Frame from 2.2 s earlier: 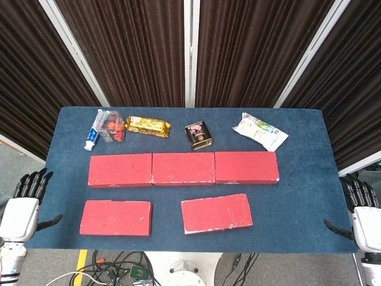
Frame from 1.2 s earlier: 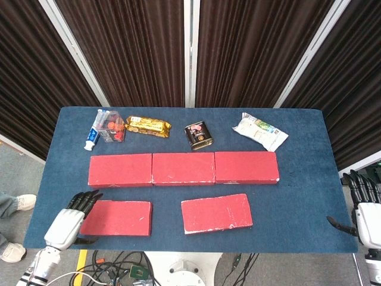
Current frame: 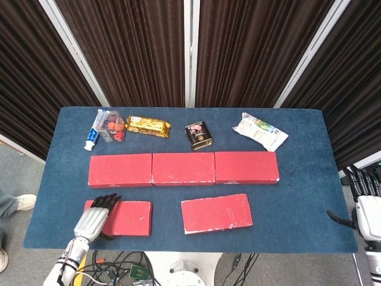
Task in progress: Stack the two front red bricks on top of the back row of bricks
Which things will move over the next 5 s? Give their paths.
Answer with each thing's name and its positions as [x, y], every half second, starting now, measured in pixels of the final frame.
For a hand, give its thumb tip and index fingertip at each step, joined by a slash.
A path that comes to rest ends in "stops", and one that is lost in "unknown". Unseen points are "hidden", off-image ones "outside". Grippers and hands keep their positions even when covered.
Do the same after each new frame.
red brick: [116, 218] [116, 218] [118, 218] [119, 207] [124, 186] [142, 169] [146, 166] stops
left robot hand: [114, 238]/[121, 197] [114, 237]/[122, 197] [115, 237]/[123, 196] [117, 227]/[124, 184] [123, 206]/[130, 164] [139, 187]/[146, 148] [146, 182]/[149, 145] stops

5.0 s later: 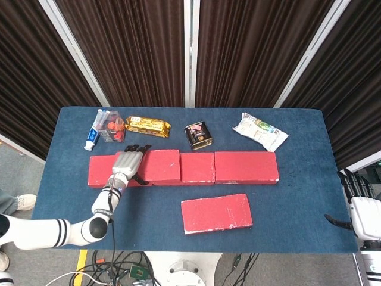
left robot hand: [148, 183]/[151, 146] [149, 181]/[152, 144] [150, 180]/[153, 143] [150, 181]/[153, 144] [149, 182]/[153, 145] [150, 181]/[155, 145] [148, 185]/[157, 147] [147, 183]/[156, 143] [102, 190]/[99, 147] [66, 211]/[57, 169] [63, 220]/[53, 178]
right robot hand: [325, 215]/[338, 172] [325, 215]/[337, 172] [325, 215]/[337, 172] [325, 215]/[338, 173] [326, 216]/[339, 173] [327, 216]/[340, 173] [328, 216]/[341, 173] [327, 215]/[342, 173] [304, 215]/[306, 173] [265, 223]/[252, 184] [237, 231]/[217, 195]

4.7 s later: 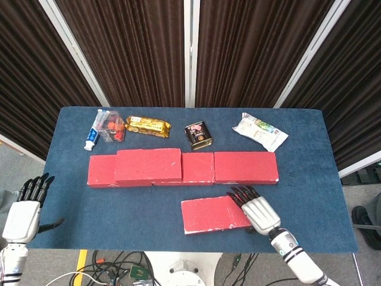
red brick with chipped edges: [217, 213] [215, 213] [215, 212] [216, 211] [216, 209] [223, 178] [222, 161] [217, 161] [215, 163] stops
right robot hand: [246, 230]/[227, 193] [229, 231]/[208, 196] [220, 231]/[200, 197] [220, 229]/[202, 194] [221, 227]/[204, 191] [229, 198]/[210, 159] [226, 181]/[210, 143] [221, 179]/[204, 143] [219, 181]/[202, 145] stops

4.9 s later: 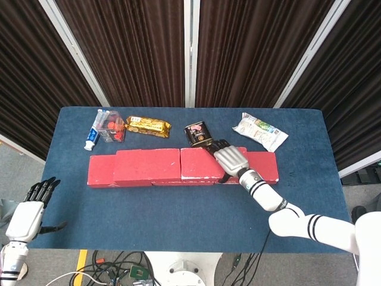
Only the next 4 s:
right robot hand: [218, 181]/[202, 147] [219, 181]/[202, 147] [218, 181]/[202, 147] [218, 182]/[202, 147] [217, 182]/[201, 147] [216, 182]/[200, 147] [215, 181]/[199, 145] [229, 180]/[215, 141] [298, 191]/[302, 147]

